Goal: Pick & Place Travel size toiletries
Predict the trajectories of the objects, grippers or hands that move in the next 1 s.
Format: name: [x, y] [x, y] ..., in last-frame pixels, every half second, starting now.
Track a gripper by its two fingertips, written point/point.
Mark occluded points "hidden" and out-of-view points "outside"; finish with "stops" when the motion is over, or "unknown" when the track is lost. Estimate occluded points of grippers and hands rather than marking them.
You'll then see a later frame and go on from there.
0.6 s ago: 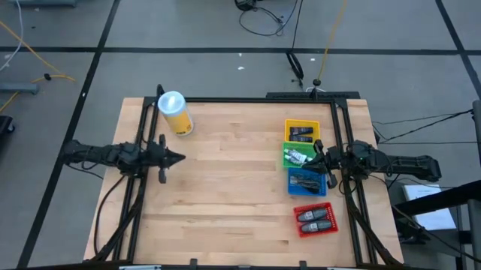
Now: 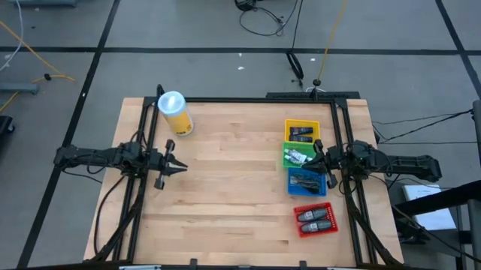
robot's left gripper: [189, 168]/[188, 170] [188, 160]/[188, 163] [189, 156]/[189, 159]

